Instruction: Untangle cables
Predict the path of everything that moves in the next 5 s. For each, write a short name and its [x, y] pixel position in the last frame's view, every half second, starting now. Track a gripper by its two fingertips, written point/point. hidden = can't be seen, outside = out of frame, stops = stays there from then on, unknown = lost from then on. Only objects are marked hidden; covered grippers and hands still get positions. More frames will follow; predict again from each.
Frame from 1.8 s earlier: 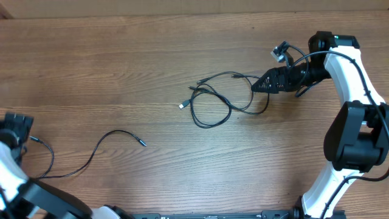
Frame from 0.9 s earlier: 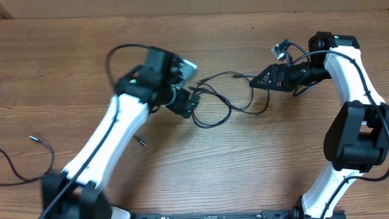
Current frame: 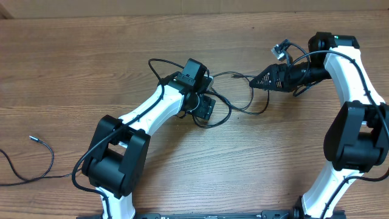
black cable with large USB plug: [222, 102] [222, 103] [207, 60] [199, 79] [201, 83] [211, 87] [214, 90] [213, 91] [215, 84] [204, 83] [149, 112]
thin black cable with black plugs: [226, 99] [226, 100] [210, 59] [204, 71] [207, 76] [214, 77] [214, 81] [210, 84] [206, 83] [193, 78] [173, 96]
robot's left gripper: [192, 103]/[210, 108] [197, 104]/[197, 104] [199, 41]/[200, 41] [199, 43]/[199, 43] [205, 53]/[205, 53] [217, 54]/[217, 54] [199, 52]/[199, 52] [167, 54]/[167, 54] [158, 57]/[158, 57] [150, 64]/[150, 64] [180, 55]/[180, 55]
robot's right gripper: [251, 85]/[261, 86] [252, 85]/[261, 88] [252, 86]/[261, 89] [246, 84]/[257, 86] [225, 89]/[237, 79] [216, 86]/[220, 81] [219, 86]/[219, 86] [219, 87]/[219, 87] [228, 82]/[228, 81] [244, 77]/[245, 75] [258, 74]/[267, 68]

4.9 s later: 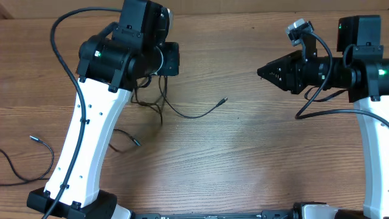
black cable with large USB plug: [147, 112] [158, 115] [170, 118] [176, 119] stops
thin black cable with black plugs: [174, 99] [166, 85] [158, 71] [141, 65] [109, 70] [99, 72] [120, 71] [142, 69] [120, 81] [114, 84] [114, 87]
robot's left gripper: [170, 58]/[170, 58] [199, 36]/[199, 36] outside outside [78, 6]/[78, 6] [70, 20]/[71, 20] [112, 20]/[112, 20] [121, 25]/[121, 25] [79, 40]/[79, 39] [93, 46]/[93, 46] [92, 51]/[92, 51]
robot's right gripper: [260, 72]/[265, 68] [256, 77]/[272, 68] [260, 82]/[279, 73] stops

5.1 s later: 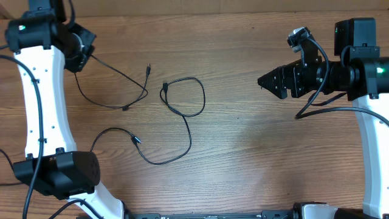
thin black cable with black plugs: [114, 87] [95, 93] [106, 91] [106, 91] [106, 91] [106, 91] [106, 92] [99, 96] [76, 117] [69, 122] [68, 122]
robot's left gripper: [86, 51]/[86, 51] [49, 67]/[50, 62] [26, 84]/[27, 77] [49, 83]/[58, 63] [60, 89]/[66, 78] [71, 103]/[76, 95] [75, 106]/[79, 99] [70, 112]/[70, 112] [50, 145]/[49, 144] [46, 144]/[43, 134] [38, 120]/[42, 92]

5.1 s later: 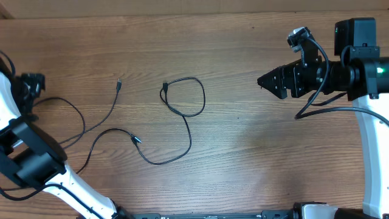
black cable with large USB plug: [176, 119] [176, 119] [176, 119] [176, 119] [176, 119] [177, 120] [181, 120] [194, 102] [197, 66] [215, 71] [233, 77]
robot's left gripper: [35, 113]/[40, 84] [88, 65]/[113, 49] [161, 69]/[189, 64] [167, 98]/[192, 88] [164, 115]/[185, 103] [171, 109]/[180, 103] [176, 110]/[176, 110] [182, 91]/[182, 91] [187, 55]/[187, 55] [219, 56]/[219, 56] [229, 58]/[229, 58]
robot's right gripper: [260, 82]/[279, 73] [260, 81]/[279, 73] [260, 81]/[279, 73] [261, 83]/[282, 74] [262, 83]/[283, 75] [262, 84]/[283, 75] [262, 84]/[283, 76] [262, 84]/[283, 76] [260, 78]/[282, 68] [256, 79]/[274, 66] [257, 77]/[268, 67]

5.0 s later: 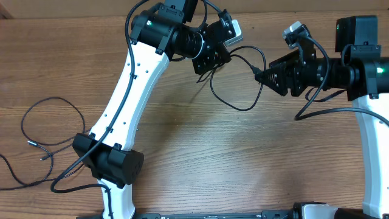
black cable with large USB plug: [234, 77] [233, 78] [236, 74] [236, 74] [233, 76] [249, 95] [252, 99] [252, 99] [251, 98] [249, 97] [242, 87]
robot's left gripper: [229, 58]/[229, 58] [229, 61]/[229, 61] [234, 55]/[234, 55] [235, 53]/[235, 53] [224, 52]/[224, 52] [208, 48]/[231, 50] [208, 53]/[229, 61] [226, 57]/[235, 83] [238, 56]/[243, 86] [241, 67]/[242, 74] [244, 56]/[244, 56]
robot's right gripper: [257, 77]/[268, 68] [259, 74]/[264, 69] [261, 72]/[261, 72] [263, 72]/[263, 72] [263, 72]/[263, 72] [264, 72]/[264, 72] [264, 72]/[264, 72] [264, 72]/[264, 72] [261, 72]/[261, 72] [258, 73]/[258, 73] [252, 79]/[263, 69]

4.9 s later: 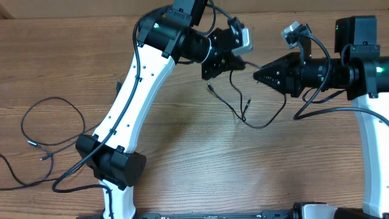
black cable with large USB plug: [247, 97] [221, 49] [148, 35] [138, 36] [127, 37] [114, 41] [86, 57] [81, 63] stops
robot's left gripper: [244, 65]/[244, 65] [198, 14]/[199, 14] [134, 0]/[134, 0] outside outside [87, 18]/[87, 18] [39, 42]/[39, 41] [28, 57]/[31, 31] [44, 29]/[59, 13] [115, 44]/[147, 45] [120, 51]/[155, 52]
robot's right gripper: [255, 77]/[260, 71] [250, 82]/[267, 67] [250, 82]/[268, 66] [250, 82]/[268, 66] [251, 82]/[268, 67] [250, 82]/[268, 67] [250, 82]/[268, 66] [250, 82]/[268, 66] [251, 82]/[268, 66] [254, 82]/[275, 66] [258, 81]/[281, 66]

